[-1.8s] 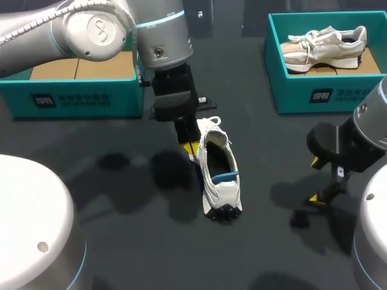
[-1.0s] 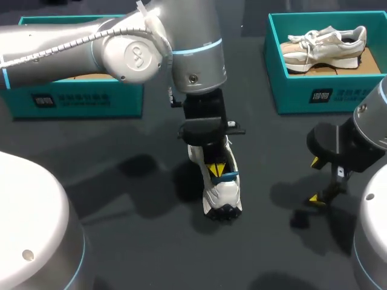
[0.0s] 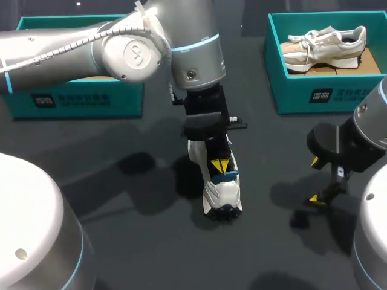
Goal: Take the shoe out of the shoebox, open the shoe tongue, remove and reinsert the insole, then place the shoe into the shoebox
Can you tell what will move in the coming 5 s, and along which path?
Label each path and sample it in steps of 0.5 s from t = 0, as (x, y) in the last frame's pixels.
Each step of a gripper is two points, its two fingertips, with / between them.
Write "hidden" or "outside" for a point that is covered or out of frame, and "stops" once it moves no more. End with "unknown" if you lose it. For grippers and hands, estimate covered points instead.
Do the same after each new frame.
black and blue insole: (218, 160) (218, 164) (218, 166) (218, 166) (218, 166) (218, 168) (218, 170) (218, 170) (218, 170) (218, 171) hidden
robot's left gripper: (223, 171)/(223, 171) (227, 179)/(227, 179) (223, 187)/(223, 187) (220, 191)/(220, 191) (221, 180)/(220, 180) (216, 192)/(216, 192) (215, 177)/(215, 177) (220, 176)/(220, 176) (221, 180)/(221, 180) (223, 189)/(223, 189) (220, 199)/(220, 199)

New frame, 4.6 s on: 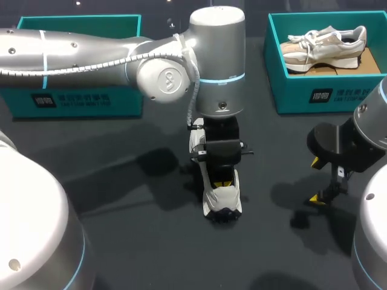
robot's left gripper: (222, 192)/(222, 192) (219, 200)/(219, 200) (217, 186)/(217, 186) (223, 187)/(223, 187) (220, 196)/(220, 196) (219, 181)/(219, 181) (224, 185)/(224, 185) (224, 180)/(224, 180) (224, 180)/(224, 180) (226, 180)/(226, 180) (226, 191)/(226, 191)

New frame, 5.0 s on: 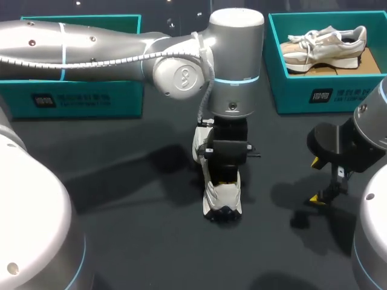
robot's left gripper: (226, 191)/(226, 191) (222, 199)/(222, 199) (221, 187)/(221, 187) (227, 192)/(227, 192) (227, 202)/(227, 202) (224, 185)/(224, 185) (228, 190)/(228, 190) (229, 201)/(229, 201) (225, 185)/(225, 185) (229, 195)/(229, 195) (227, 194)/(227, 194)

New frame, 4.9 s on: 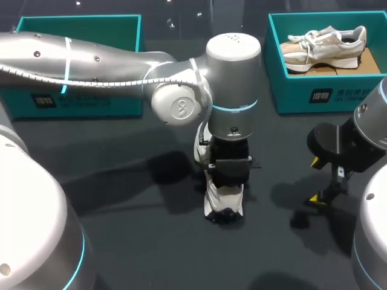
robot's left gripper: (229, 199)/(228, 199) (229, 188)/(229, 188) (230, 199)/(230, 199) (228, 195)/(228, 195) (223, 182)/(223, 182) (225, 195)/(225, 195) (226, 198)/(226, 198) (229, 183)/(229, 183) (226, 179)/(225, 179) (224, 177)/(220, 177) (230, 169)/(212, 171)

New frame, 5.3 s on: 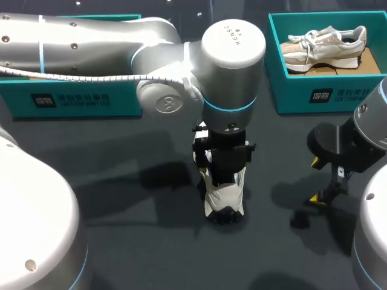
robot's left gripper: (238, 166)/(206, 170) (235, 156)/(202, 162) (232, 136)/(204, 143) (227, 130)/(212, 133) (228, 150)/(212, 152) (229, 169)/(216, 171) (227, 169)/(214, 170) (234, 169)/(220, 170) (239, 156)/(204, 165) (236, 159)/(206, 178) (236, 162)/(221, 191)

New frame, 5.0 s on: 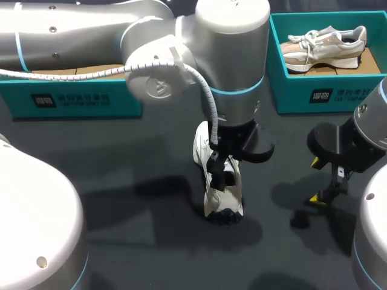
white sneaker with black sole: (218, 172) (218, 172) (218, 172) (218, 172) (218, 168) (216, 154) (212, 130) (203, 100) (187, 69) (152, 52) (117, 34)
robot's left gripper: (236, 162)/(221, 191) (231, 173)/(227, 206) (227, 186)/(229, 216) (225, 198)/(229, 221) (225, 208)/(226, 216) (226, 202)/(227, 208) (212, 164)/(212, 169) (200, 136)/(198, 141) (184, 101)/(183, 106) (127, 56)/(126, 60) (117, 52)/(116, 55)

